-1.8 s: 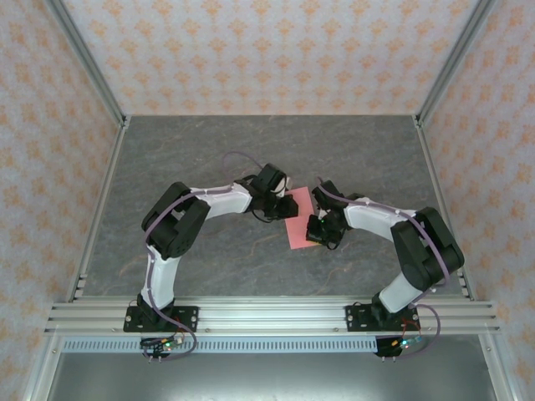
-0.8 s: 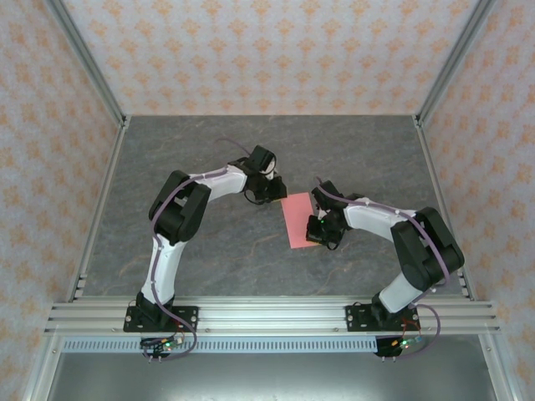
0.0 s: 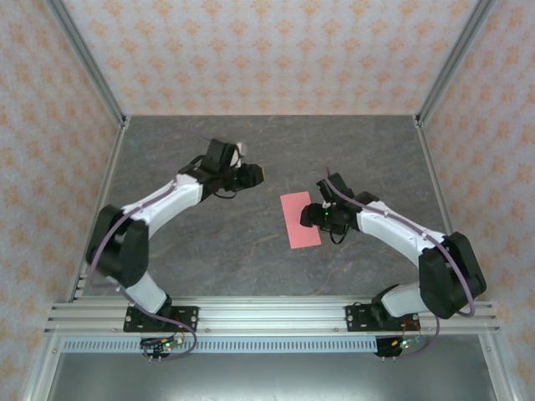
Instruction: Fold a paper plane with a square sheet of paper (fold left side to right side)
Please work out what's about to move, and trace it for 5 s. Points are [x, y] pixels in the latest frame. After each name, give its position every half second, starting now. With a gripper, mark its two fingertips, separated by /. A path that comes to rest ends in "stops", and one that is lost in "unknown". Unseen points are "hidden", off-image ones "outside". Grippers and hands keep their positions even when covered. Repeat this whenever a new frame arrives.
robot's left gripper: [252, 181]/[262, 178] [232, 202]/[246, 198] [229, 200]/[243, 195] [229, 200]/[243, 196] [237, 208]/[250, 204] [253, 211]/[266, 208] [286, 217]/[295, 216] [285, 221]/[292, 220] [283, 223]/[287, 222] stops
robot's right gripper: [306, 221]/[325, 226] [298, 230]/[326, 234] [293, 235]/[322, 237] [274, 240]/[302, 240] [297, 196]/[322, 201] [297, 193]/[319, 199] [300, 195]/[322, 201] [304, 202]/[326, 209] [300, 224]/[318, 232] [299, 203]/[316, 210] [295, 196]/[311, 202]

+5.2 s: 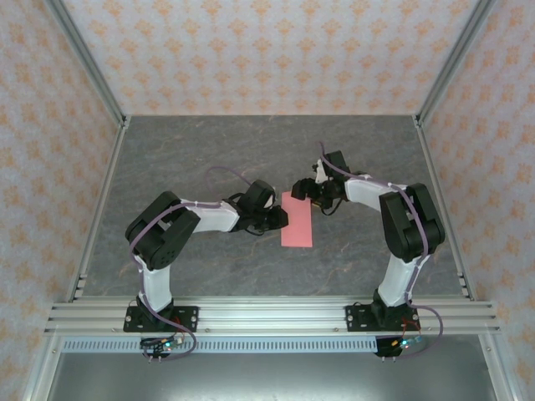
robot's left gripper: [284, 223]/[287, 222] [280, 209]/[291, 208] [267, 214]/[280, 215] [288, 230]/[302, 239] [302, 236]/[315, 248] [299, 237]/[310, 247] [302, 240]/[303, 241] [301, 240]/[301, 240] [298, 235]/[298, 235] [293, 234]/[293, 234] [286, 233]/[286, 233]
robot's right gripper: [294, 195]/[309, 201] [297, 201]/[307, 204] [300, 201]/[305, 202] [300, 199]/[304, 200] [299, 202]/[303, 203] [298, 201]/[302, 203] [300, 201]/[305, 204] [319, 171]/[332, 179] [326, 207]/[331, 210] [310, 244]/[311, 245] [311, 245]/[312, 245]

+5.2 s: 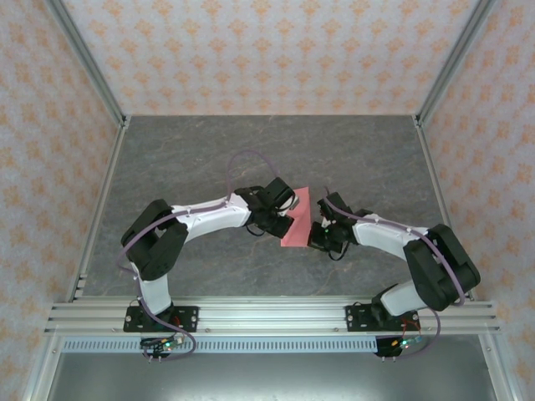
robot's right gripper: [311, 245]/[312, 245] [311, 245]/[312, 245] [311, 245]/[312, 245] [311, 245]/[312, 245] [311, 245]/[312, 245] [311, 245]/[312, 245] [311, 245]/[312, 246] [311, 245]/[312, 245] [301, 224]/[303, 225] [296, 219]/[296, 219] [293, 220]/[294, 221]

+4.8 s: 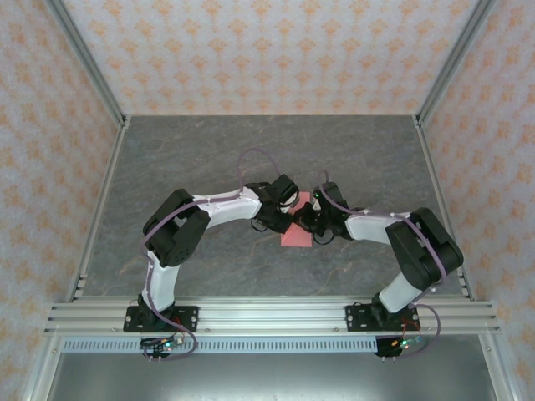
robot's left gripper: [283, 227]/[283, 227] [283, 227]/[283, 227] [283, 227]/[283, 227] [278, 222]/[285, 225] [290, 229]/[295, 230] [289, 238]/[293, 238] [285, 242]/[289, 243] [282, 243]/[283, 244] stops
robot's right gripper: [293, 220]/[294, 221] [295, 222]/[296, 223] [297, 224]/[298, 225] [297, 224]/[298, 225] [297, 224]/[298, 225] [297, 224]/[298, 225] [297, 225]/[298, 225] [296, 226]/[297, 226] [290, 231]/[290, 231] [292, 234]/[292, 234] [305, 227]/[306, 227]

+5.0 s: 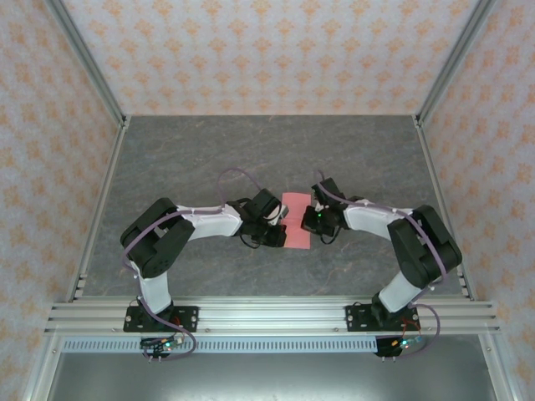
robot's left gripper: [283, 243]/[283, 243] [283, 243]/[283, 243] [282, 243]/[283, 243] [283, 243]/[283, 243] [283, 242]/[283, 242] [283, 242]/[283, 242] [283, 242]/[283, 242] [296, 233]/[296, 233] [296, 237]/[296, 237] stops
robot's right gripper: [305, 227]/[305, 227] [295, 227]/[295, 227] [292, 232]/[293, 232] [304, 225]/[305, 226] [316, 220]/[316, 220] [305, 216]/[305, 216] [304, 226]/[304, 226] stops

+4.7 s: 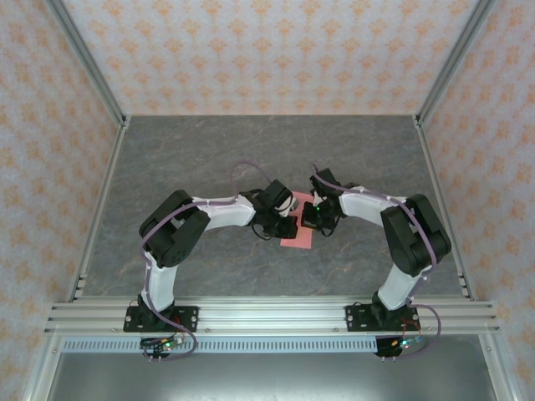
robot's left gripper: [294, 236]/[294, 236] [290, 239]/[290, 239] [281, 245]/[282, 245] [278, 242]/[278, 242] [284, 240]/[285, 240] stops
robot's right gripper: [305, 226]/[306, 226] [305, 227]/[305, 227] [305, 227]/[306, 227] [305, 227]/[306, 227] [305, 227]/[305, 227] [296, 228]/[296, 228] [295, 236]/[295, 236] [293, 235]/[293, 235] [294, 234]/[294, 234] [302, 230]/[302, 230] [316, 224]/[316, 224]

